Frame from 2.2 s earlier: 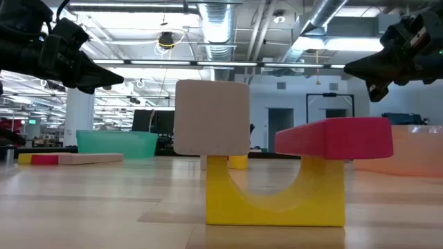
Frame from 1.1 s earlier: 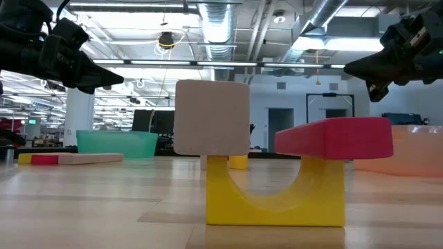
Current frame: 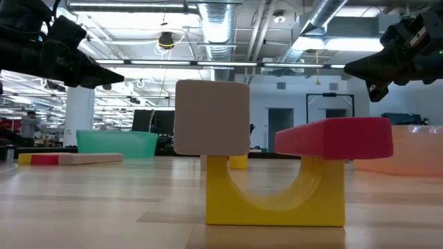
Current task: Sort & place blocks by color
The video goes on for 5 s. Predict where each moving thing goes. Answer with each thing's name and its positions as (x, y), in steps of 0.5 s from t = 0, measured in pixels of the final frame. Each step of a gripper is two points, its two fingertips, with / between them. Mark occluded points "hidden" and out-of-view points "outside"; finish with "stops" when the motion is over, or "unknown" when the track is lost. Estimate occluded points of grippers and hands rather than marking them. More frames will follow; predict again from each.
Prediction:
flat natural wood plank: (91, 158) (91, 158) (91, 158) (91, 158) (91, 158) (90, 158) (100, 150) (128, 126) (130, 115) (130, 113) (125, 128)
robot's left gripper: (124, 79)/(124, 79) (123, 31)/(123, 31) (130, 26)/(130, 26) (151, 61)/(152, 60) (123, 108)/(135, 107) (106, 146)/(122, 152) (102, 162)/(116, 166) (152, 110)/(157, 108) (144, 95)/(147, 95) (139, 120)/(137, 120) (137, 130)/(130, 132)
robot's right gripper: (346, 72)/(344, 75) (340, 54)/(339, 57) (326, 40)/(325, 42) (288, 50)/(288, 53) (283, 55)/(286, 66) (287, 61)/(290, 74) (288, 61)/(291, 74) (288, 60)/(291, 74) (285, 58)/(288, 72) stops

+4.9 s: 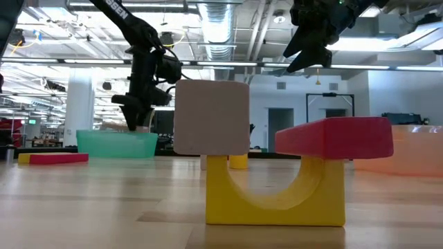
yellow cylinder block: hidden hidden hidden hidden hidden hidden hidden hidden hidden (392, 80) (408, 94)
robot's left gripper: (137, 130)/(131, 132) (141, 115)/(137, 115) (175, 63)/(171, 50) (172, 77)/(166, 61) (184, 72)/(181, 55) (184, 72)/(184, 54) (183, 73)/(183, 55) (181, 74)/(181, 58) (179, 76)/(177, 60) (164, 83)/(162, 75) (169, 80)/(166, 73)
robot's right gripper: (285, 57)/(289, 72) (285, 57)/(289, 72) (284, 57)/(288, 72) (286, 59)/(289, 73) (309, 97)/(320, 101) (327, 126)/(344, 126) (330, 143)/(346, 141) (330, 147)/(340, 146) (326, 114)/(333, 115) (354, 73)/(361, 78) (411, 105)/(423, 106)

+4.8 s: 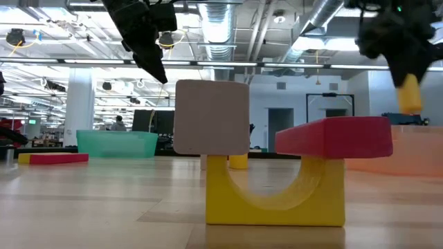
natural wood cube: (212, 118) (212, 118) (212, 118) (212, 118) (212, 118) (212, 118) (222, 120) (234, 123) (247, 127) (270, 166) (274, 176)
long red plank: (334, 138) (334, 138) (334, 138) (334, 138) (334, 138) (334, 138) (338, 137) (343, 136) (349, 135) (419, 184) (437, 196)
robot's left gripper: (165, 82)/(162, 75) (170, 79)/(167, 71) (165, 81)/(163, 72) (155, 85)/(151, 74) (139, 73)/(125, 55) (155, 37)/outside (166, 30)/outside (174, 92)/(242, 60) (184, 121)/(256, 90) (207, 126)/(273, 96) (230, 130)/(284, 107)
robot's right gripper: (402, 88)/(412, 90) (386, 108)/(399, 112) (376, 105)/(394, 112) (352, 69)/(362, 85) (354, 55)/(368, 76) (440, 22)/(426, 57) outside outside outside stops

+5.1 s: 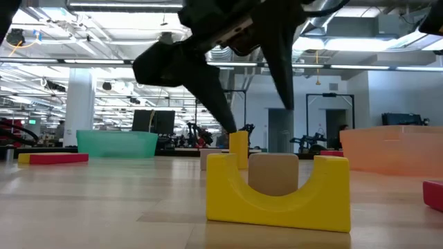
natural wood cube: (273, 176) (273, 176) (255, 147) (232, 50) (153, 40) (123, 116) (117, 133) hidden hidden hidden hidden
robot's left gripper: (235, 130)/(286, 110) (251, 167)/(306, 150) (246, 183)/(285, 176) (231, 49)/(240, 44) (151, 44)/(154, 43) (124, 118)/(127, 119) (120, 129)/(126, 132) (133, 106)/(144, 104) (189, 80)/(187, 70) (203, 69)/(201, 58) (220, 64)/(220, 55)
robot's right gripper: outside outside outside outside/(439, 48) (300, 22)/(308, 46) (281, 14)/(290, 39) (289, 28)/(297, 49) (300, 47)/(309, 65) (298, 51)/(309, 68) (321, 48)/(330, 69) (371, 51)/(382, 73)

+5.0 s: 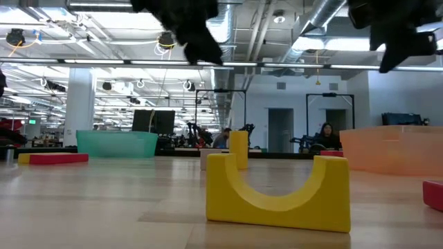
robot's left gripper: (220, 64)/(220, 55) (191, 73)/(191, 65) (191, 75)/(190, 67) (191, 75)/(190, 67) (192, 73)/(192, 64) (195, 67)/(194, 59) (192, 72)/(191, 65) (190, 76)/(189, 68) (189, 77)/(189, 70) (195, 56)/(196, 47) (188, 64)/(189, 55)
robot's right gripper: (371, 51)/(382, 73) outside outside outside outside outside outside outside outside (411, 63)/(418, 70) (397, 102)/(406, 104)

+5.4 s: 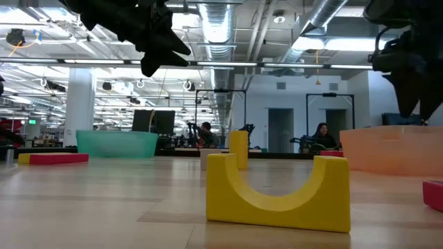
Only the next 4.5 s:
small red block: (332, 156) (332, 156) (332, 156) (332, 156) (332, 156) (332, 156) (332, 156) (329, 152) (307, 120) (265, 58)
robot's left gripper: (188, 64)/(190, 55) (195, 72)/(192, 62) (204, 67)/(210, 53) (202, 70)/(210, 52) (181, 83)/(187, 71) (164, 88)/(170, 81) (166, 88)/(172, 80) (166, 89)/(171, 80) (172, 81)/(175, 70) (204, 41)/(205, 19)
robot's right gripper: (406, 117)/(427, 116) (363, 95)/(384, 99) (331, 81)/(350, 86) (314, 115)/(330, 117) (314, 134)/(330, 134) (332, 133)/(352, 132) (317, 141)/(337, 141) (322, 158)/(335, 157) (301, 118)/(303, 119) (254, 48)/(254, 50)

